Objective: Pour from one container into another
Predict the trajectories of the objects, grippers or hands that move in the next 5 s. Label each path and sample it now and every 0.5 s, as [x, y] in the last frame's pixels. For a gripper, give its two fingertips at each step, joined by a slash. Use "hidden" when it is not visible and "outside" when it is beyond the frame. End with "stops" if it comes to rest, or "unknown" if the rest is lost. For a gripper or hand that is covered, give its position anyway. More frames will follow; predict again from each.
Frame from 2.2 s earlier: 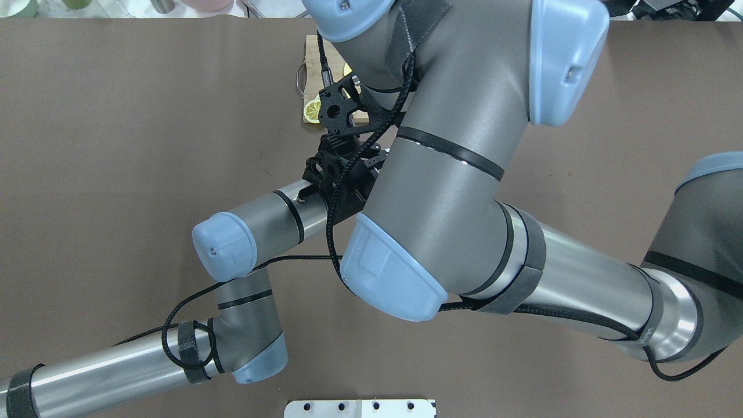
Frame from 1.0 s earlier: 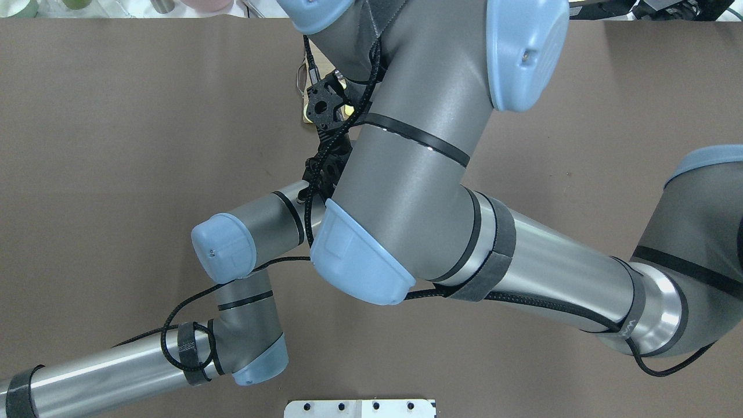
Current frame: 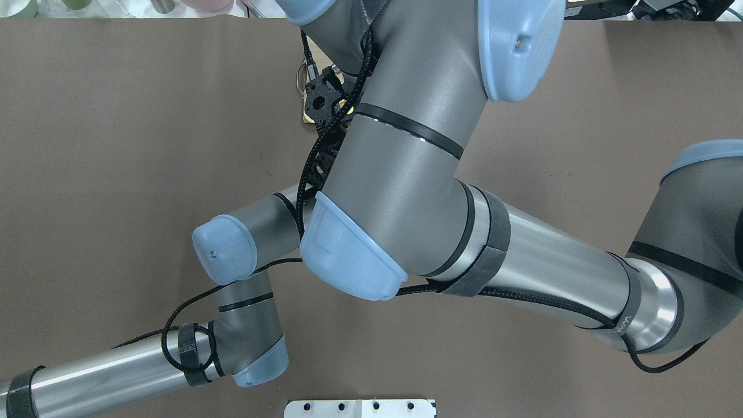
steel jigger: hidden hidden hidden hidden hidden hidden hidden [393, 137] [336, 100] [267, 76] [217, 74]
small clear glass: hidden hidden [456, 114] [457, 112] [457, 109] hidden hidden hidden [575, 73] [648, 75] [695, 77]
robot's left gripper: [411, 155]/[419, 164] [411, 155]/[419, 164] [411, 155]/[419, 164] [411, 155]/[419, 165] [411, 155]/[418, 165] [411, 155]/[418, 165] [410, 156]/[417, 165] [399, 140]/[407, 149] [345, 97]/[354, 104] [260, 76]/[270, 82] [218, 76]/[228, 81]
robot's right gripper: [444, 149]/[433, 121] [446, 145]/[434, 118] [449, 140]/[437, 113] [452, 136]/[438, 109] [452, 132]/[438, 105] [449, 129]/[435, 101] [453, 118]/[441, 88] [499, 107]/[489, 77] [575, 101]/[567, 72] [646, 102]/[638, 74] [692, 93]/[686, 67]

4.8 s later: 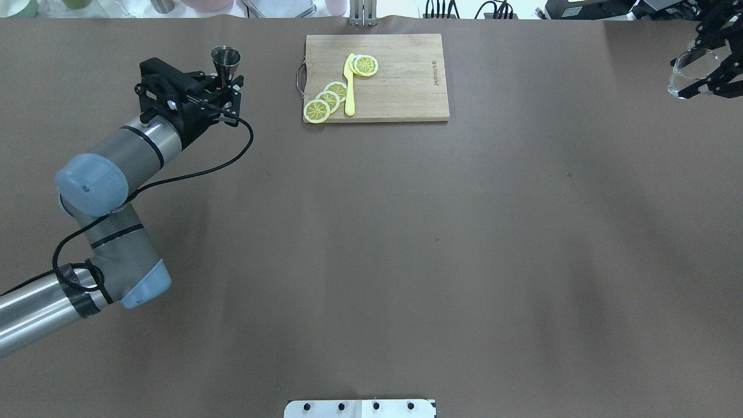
steel jigger: [230, 71] [192, 79] [163, 84] [160, 81] [158, 86] [146, 107] [134, 127] [134, 141] [150, 144] [159, 143] [164, 145]
small clear glass: [690, 74] [704, 82] [713, 87] [713, 83] [705, 82] [686, 89] [667, 97] [652, 112] [640, 141] [626, 166] [615, 184]
robot's left gripper: [233, 74]/[242, 80] [198, 80]/[208, 84] [169, 84]/[180, 87] [169, 80]/[180, 82] [168, 90]/[179, 92] [154, 120]/[165, 119] [139, 133]/[150, 132] [135, 139]/[146, 137] [158, 140]/[168, 138] [165, 139]/[175, 137] [167, 141]/[177, 138]
robot's right gripper: [679, 95]/[672, 69] [703, 93]/[697, 69] [705, 99]/[699, 76] [703, 94]/[700, 73] [699, 87]/[699, 66] [676, 96]/[678, 74] [653, 104]/[657, 83] [637, 119]/[642, 99] [627, 151]/[634, 132] [613, 176]/[618, 156] [601, 200]/[604, 179]

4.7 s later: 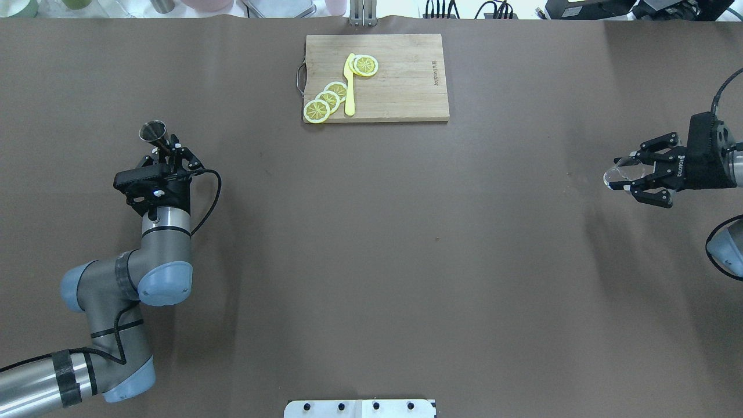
steel jigger: [163, 143] [164, 147] [166, 151] [167, 153] [168, 156] [169, 157] [171, 157] [175, 162] stops
small clear glass: [621, 175] [611, 189] [602, 201] [597, 196] [593, 192] [591, 190] [591, 190] [594, 184] stops
robot's left gripper: [165, 139]/[174, 137] [169, 143]/[178, 140] [167, 146]/[177, 143] [169, 150]/[179, 148] [168, 152]/[177, 149] [169, 152]/[178, 149] [171, 151]/[181, 148] [169, 152]/[183, 148] [168, 152]/[185, 148] [156, 159]/[196, 148] [159, 160]/[201, 149]
robot's right gripper: [609, 185]/[613, 165] [598, 207]/[598, 186] [592, 212]/[591, 190] [587, 208]/[586, 186] [582, 204]/[581, 182] [581, 202]/[580, 181] [581, 202]/[580, 180] [584, 208]/[583, 174] [587, 210]/[585, 171] [598, 196]/[598, 157] [647, 163]/[648, 124]

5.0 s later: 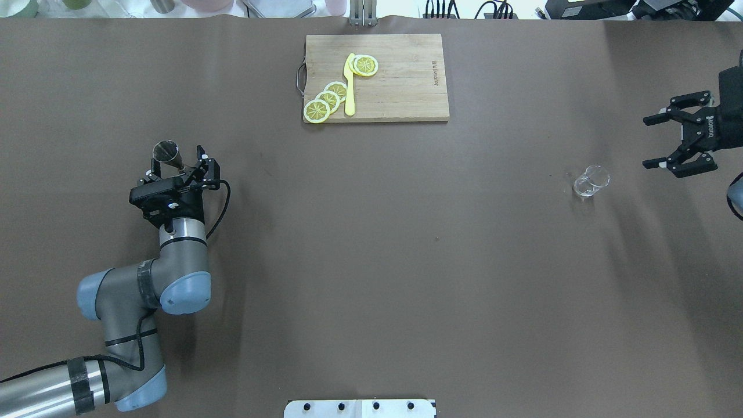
robot's left gripper: [158, 160]/[200, 149] [166, 167]/[208, 157] [164, 175]/[207, 165] [160, 194]/[205, 185] [150, 202]/[198, 196] [134, 167]/[187, 162] [131, 103]/[187, 99] [122, 53]/[179, 55] [88, 64]/[142, 69] [23, 100]/[74, 102] outside
robot's right gripper: [642, 165]/[643, 125] [714, 158]/[719, 124] outside outside outside outside stops

